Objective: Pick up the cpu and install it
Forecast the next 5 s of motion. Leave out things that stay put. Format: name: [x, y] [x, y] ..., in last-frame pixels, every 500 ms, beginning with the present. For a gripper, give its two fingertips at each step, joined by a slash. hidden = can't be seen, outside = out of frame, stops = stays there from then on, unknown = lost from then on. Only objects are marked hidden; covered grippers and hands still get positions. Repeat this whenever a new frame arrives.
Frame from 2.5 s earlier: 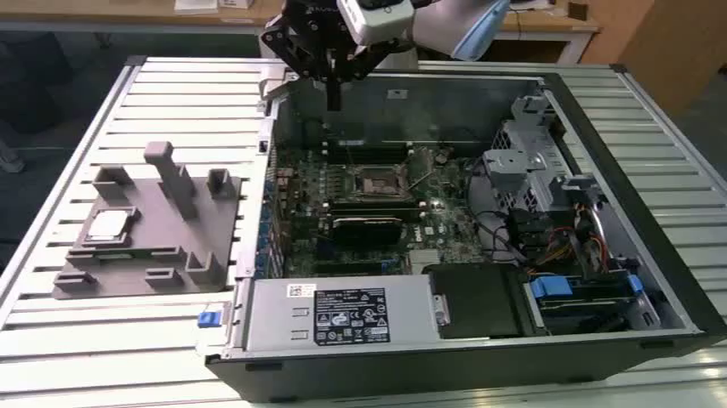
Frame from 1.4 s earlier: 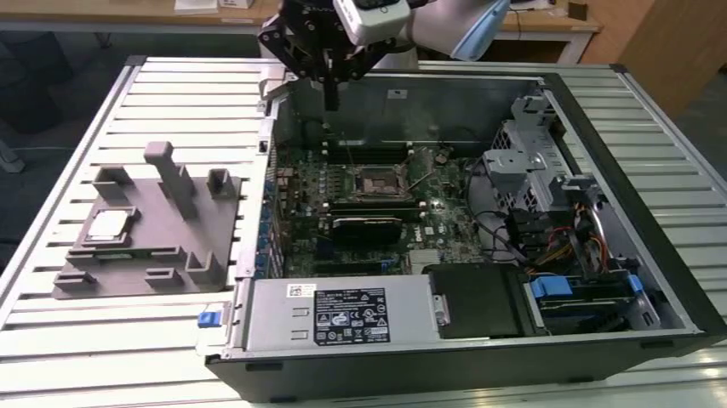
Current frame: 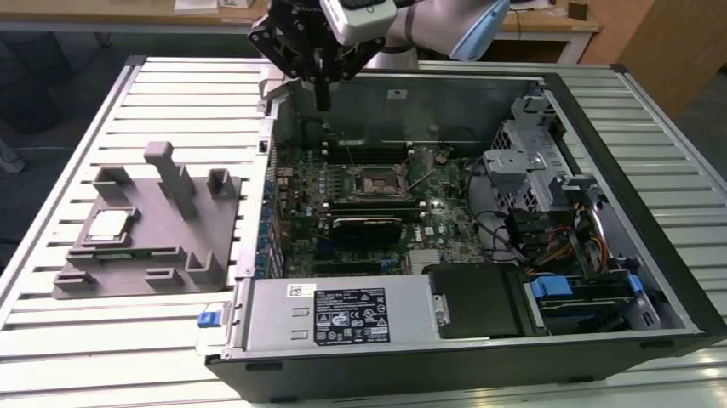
gripper: [325, 117]/[325, 117] [322, 117]/[322, 117] [320, 117]/[320, 117] [318, 117]/[318, 117] [316, 117]/[316, 117] [314, 118]/[314, 118] [312, 118]/[312, 118] [310, 118]/[310, 118] [308, 118]/[308, 118] stops

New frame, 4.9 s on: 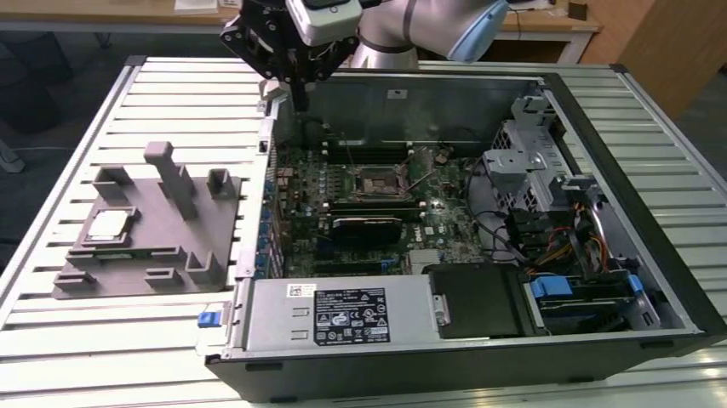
gripper: [304, 118]/[303, 118] [301, 118]/[301, 118] [299, 118]/[298, 118] [296, 118]/[296, 118] [294, 118]/[293, 118] [291, 118]/[291, 118] [289, 118]/[288, 118] [286, 118]/[285, 118] [283, 118]/[282, 118] [280, 118]/[279, 118] [277, 118]/[277, 118]

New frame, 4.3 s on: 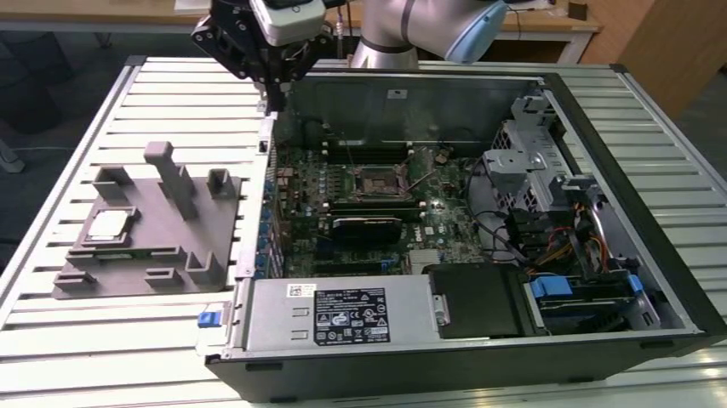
gripper: [281, 118]/[281, 118] [278, 118]/[278, 118] [275, 118]/[275, 118] [272, 118]/[272, 118] [269, 119]/[269, 118] [266, 119]/[266, 119] [263, 119]/[262, 119] [260, 119]/[259, 119] [257, 119]/[256, 119] [253, 119]/[253, 119] [250, 119]/[250, 119]

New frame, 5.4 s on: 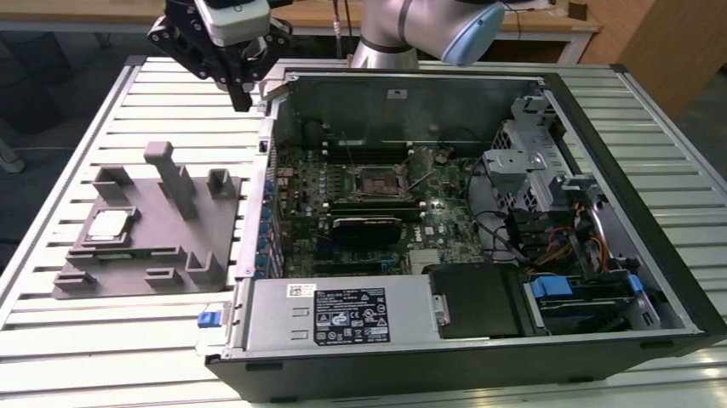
gripper: [247, 119]/[247, 119] [244, 119]/[244, 119] [241, 119]/[240, 119] [238, 119]/[237, 119] [234, 119]/[234, 119] [231, 119]/[230, 119] [227, 119]/[227, 119] [221, 120]/[221, 119] [215, 120]/[215, 120] [211, 120]/[210, 120] [206, 121]/[205, 121]

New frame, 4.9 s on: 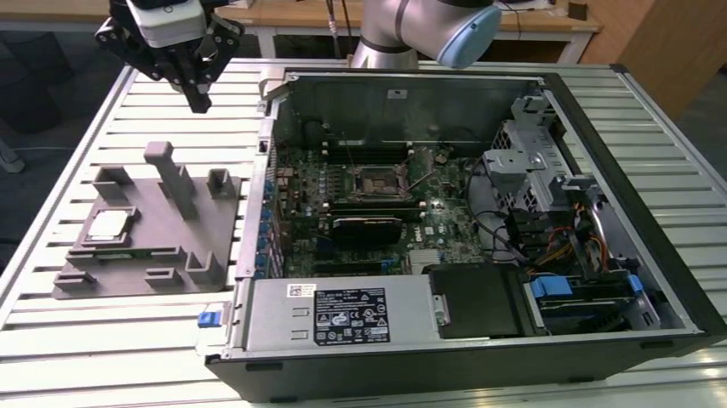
gripper: [207, 120]/[206, 120] [202, 121]/[202, 121] [198, 121]/[197, 121] [193, 121]/[193, 121] [189, 122]/[188, 122] [179, 122]/[178, 122] [166, 123]/[165, 123] [151, 123]/[151, 123] [142, 124]/[142, 124] [135, 125]/[134, 125] [128, 125]/[128, 125]

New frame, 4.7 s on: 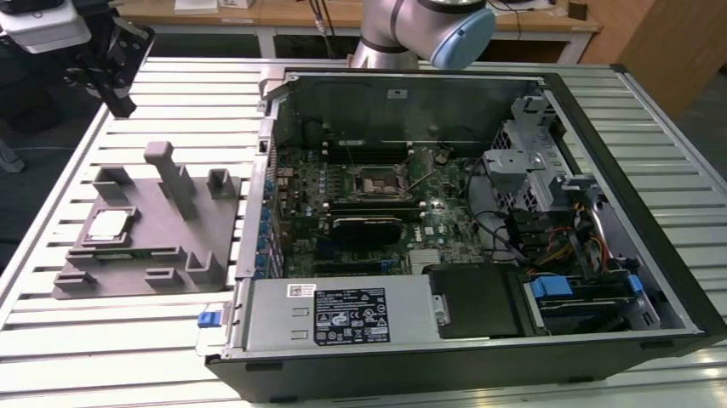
gripper: [132, 125]/[132, 125] [126, 126]/[125, 126] [120, 126]/[119, 126] [112, 127]/[111, 127] [101, 128]/[101, 128] [90, 129]/[90, 129] [80, 129]/[79, 129] [69, 130]/[69, 130] [60, 131]/[60, 131] [53, 132]/[52, 132] [48, 133]/[47, 133]

